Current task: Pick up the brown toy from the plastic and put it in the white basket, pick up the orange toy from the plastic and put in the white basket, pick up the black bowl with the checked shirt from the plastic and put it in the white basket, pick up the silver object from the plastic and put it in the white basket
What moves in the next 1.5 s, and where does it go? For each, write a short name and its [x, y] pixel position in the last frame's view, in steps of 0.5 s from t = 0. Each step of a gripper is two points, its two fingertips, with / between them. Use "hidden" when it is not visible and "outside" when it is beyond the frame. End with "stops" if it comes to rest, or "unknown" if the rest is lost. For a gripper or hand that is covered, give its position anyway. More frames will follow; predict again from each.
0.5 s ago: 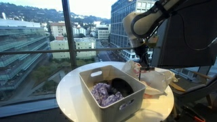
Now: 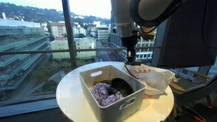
silver utensil: [131, 73] [119, 87] [118, 94] hidden
gripper: [133, 61]/[133, 65] [119, 74]/[119, 77] [116, 84]/[116, 91] [120, 75]/[119, 87]

